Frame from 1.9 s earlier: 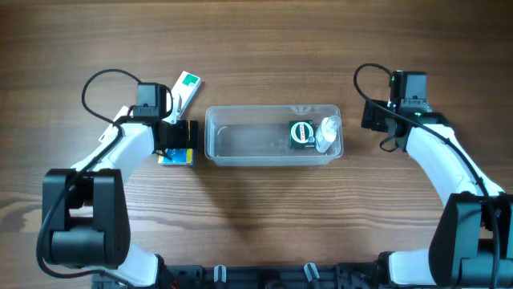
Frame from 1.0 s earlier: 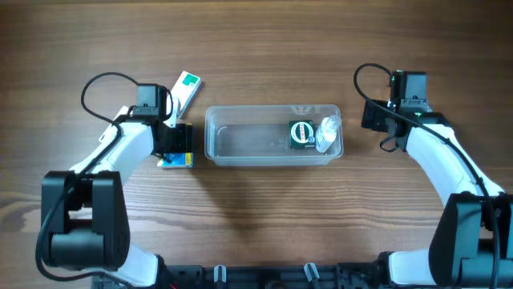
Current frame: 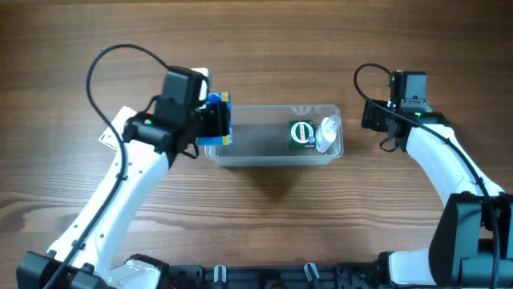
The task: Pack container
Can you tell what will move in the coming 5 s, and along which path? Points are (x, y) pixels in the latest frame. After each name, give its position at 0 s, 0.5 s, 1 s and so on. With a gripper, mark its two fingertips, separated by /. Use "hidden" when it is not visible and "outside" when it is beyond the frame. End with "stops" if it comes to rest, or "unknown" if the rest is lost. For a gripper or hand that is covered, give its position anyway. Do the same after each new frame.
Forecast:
blue and yellow VapoDrops box: (213, 119) (229, 123) (229, 127) (234, 130) (235, 133) (238, 139) stops
left gripper: (196, 122)/(229, 120) (212, 124)/(244, 124) (212, 127)/(244, 126) (217, 130)/(250, 129) (218, 131)/(251, 130) (221, 131)/(253, 131) (233, 134)/(258, 134) (246, 136)/(265, 139) (257, 138)/(270, 142) stops

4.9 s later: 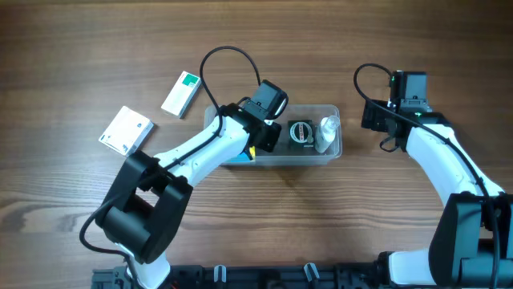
left gripper: (258, 139)/(271, 144) (257, 140)/(269, 147) (255, 141)/(267, 149) (253, 143)/(264, 150) (252, 140)/(264, 148) (161, 120)/(176, 119) (83, 120)/(96, 112) (80, 132)/(95, 122) (81, 132)/(98, 119) (89, 136)/(103, 122) (97, 140)/(108, 126)

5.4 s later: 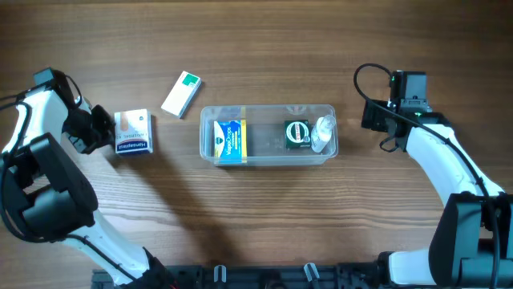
white Hansaplast box: (133, 132) (133, 132) (134, 132) (134, 132) (134, 132) (134, 132) (135, 133) (136, 134) (158, 128) (211, 112) (255, 112)
left gripper: (103, 143)/(112, 128) (107, 135)/(128, 125) (111, 127)/(143, 122) (114, 122)/(152, 119) (113, 121)/(150, 117) (114, 123)/(152, 119) (116, 126)/(155, 121) (118, 128)/(155, 123) (140, 124)/(172, 119) (192, 112)/(225, 109) (235, 113)/(269, 112)

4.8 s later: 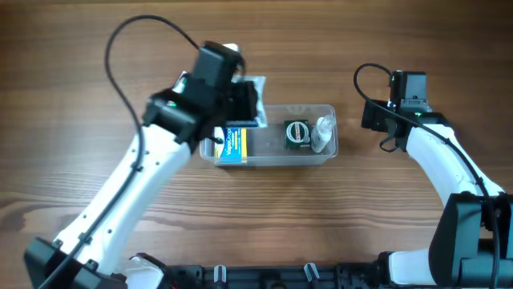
white Hansaplast box: (244, 102) (271, 128) (267, 131) (262, 134) (260, 136) (260, 137) (262, 137) stops
left gripper: (224, 104)/(257, 103) (253, 126)/(286, 126) (251, 128)/(284, 128) (249, 129)/(282, 130) (247, 130)/(280, 131) (247, 130)/(279, 131) (249, 131)/(281, 132) stops

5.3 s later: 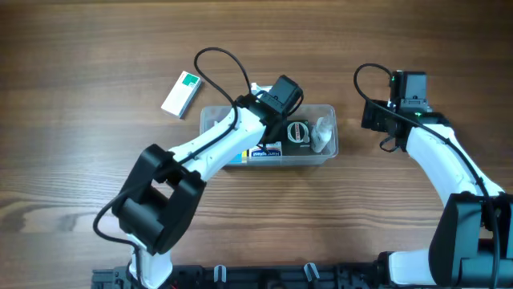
left gripper: (253, 132)/(283, 134) (267, 133)/(286, 137) (273, 135)/(286, 139) (271, 132)/(285, 136) (269, 126)/(283, 130) (269, 123)/(283, 126) (273, 130)/(287, 133) (267, 127)/(281, 130) (238, 104)/(253, 106) (196, 96)/(212, 98) (164, 95)/(185, 97)

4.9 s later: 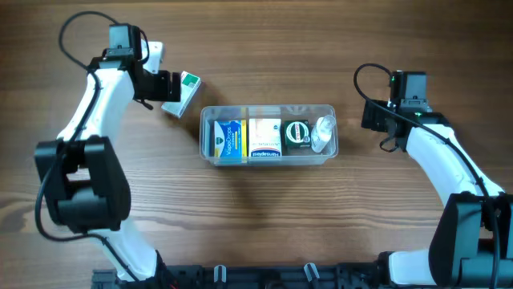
slim white box with green patch: (181, 94) (181, 94) (182, 95) (183, 86) (183, 75) (217, 97) (246, 123) (249, 132) (247, 135) stops
left gripper: (163, 91)/(180, 92) (166, 99)/(190, 104) (169, 99)/(195, 106) (169, 94)/(193, 101) (168, 88)/(190, 94) (201, 106)/(219, 116) (230, 124)/(243, 138) (238, 128)/(248, 144) (239, 125)/(250, 143) (239, 121)/(251, 138) (240, 120)/(251, 134)

